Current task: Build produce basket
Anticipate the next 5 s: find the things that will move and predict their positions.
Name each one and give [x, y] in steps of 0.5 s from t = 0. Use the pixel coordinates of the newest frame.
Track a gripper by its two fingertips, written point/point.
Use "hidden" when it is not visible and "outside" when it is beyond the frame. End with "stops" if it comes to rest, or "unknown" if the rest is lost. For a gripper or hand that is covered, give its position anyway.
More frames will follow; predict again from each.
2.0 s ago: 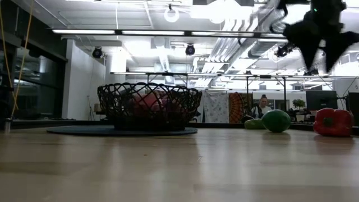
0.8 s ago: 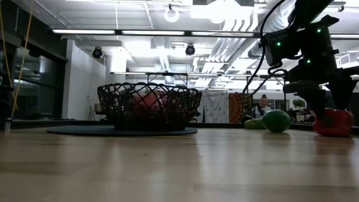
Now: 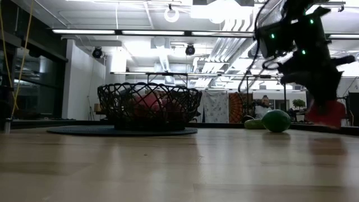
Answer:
red bell pepper: [325, 113] [243, 57] [210, 22] [175, 17] [131, 60] [119, 84] [119, 93] [121, 99] [122, 105] stops
robot's right gripper: [325, 105]/[330, 102] [233, 36]/[236, 40] outside [182, 12]/[184, 17] [132, 62]/[136, 65] [122, 83]/[127, 86] [122, 70]/[133, 76] [174, 62]/[178, 66] outside/[215, 5] outside [248, 28]/[261, 35]

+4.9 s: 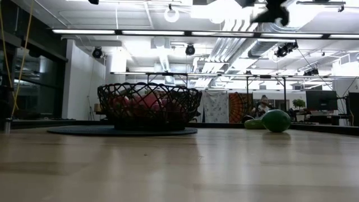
green cucumber: [260, 124] [260, 124] [260, 124] [264, 123] [268, 122] [263, 91] [251, 42] [242, 2] [242, 2] [239, 3] [220, 3]
robot's right gripper: [239, 13]/[249, 24] [257, 81]/[271, 85] [262, 114]/[275, 117] [263, 124]/[276, 127] [267, 127]/[276, 128] [257, 90]/[263, 91] [232, 7]/[232, 13] outside outside outside outside

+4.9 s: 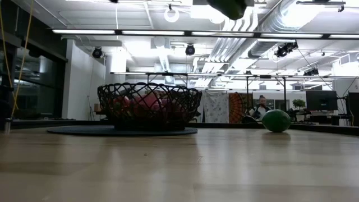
green cucumber: [225, 4] [200, 2] [201, 1] [177, 4] [153, 8] [135, 19] [141, 58] [139, 85] [139, 101] [139, 108] [139, 108]
robot's left gripper: outside outside outside outside outside [134, 0]/outside [152, 52]/[153, 51] [152, 83]/[152, 84] [148, 85]/[147, 86] [156, 36]/[159, 31] outside
robot's right gripper: outside/[209, 1] outside outside outside outside outside/[226, 3] outside/[227, 9] [220, 0]/[226, 13] [218, 4]/[224, 16] stops

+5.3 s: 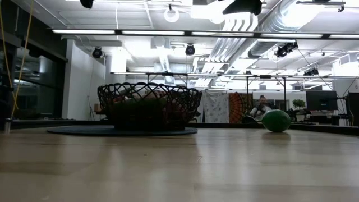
green lime: [276, 121] [276, 121] [276, 121] [276, 121] [276, 121] [273, 121] [273, 121] [249, 73] [226, 25] hidden hidden
robot's right gripper: [218, 0]/[222, 13] [219, 9]/[228, 23] [265, 68]/[285, 70] [278, 98]/[300, 97] [269, 102]/[289, 108] [266, 116]/[284, 122] [267, 118]/[284, 122] [254, 88]/[265, 93] outside outside outside

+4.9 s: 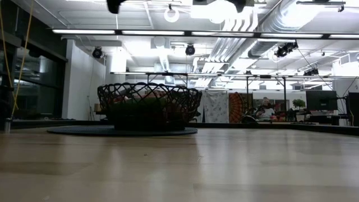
green lime: hidden hidden hidden hidden hidden [141, 7] [145, 38] [149, 69] [153, 94] stops
robot's left gripper: outside outside outside outside outside [133, 15]/[137, 7] [143, 76]/[146, 75] [144, 86]/[147, 86] [138, 50]/[143, 47] outside outside
robot's right gripper: outside outside outside outside outside outside outside outside/[233, 1] outside/[233, 2] outside/[233, 2] outside/[239, 18]

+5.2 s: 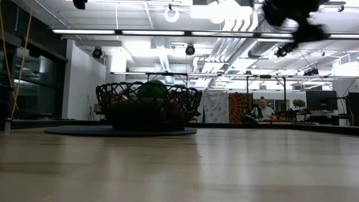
red tomato: hidden hidden hidden hidden hidden [200, 0] [182, 0] [167, 0] [161, 0] [146, 1] [127, 1]
robot's right gripper: [276, 35]/[288, 53] outside outside outside [220, 11]/[226, 26] outside outside outside outside outside outside

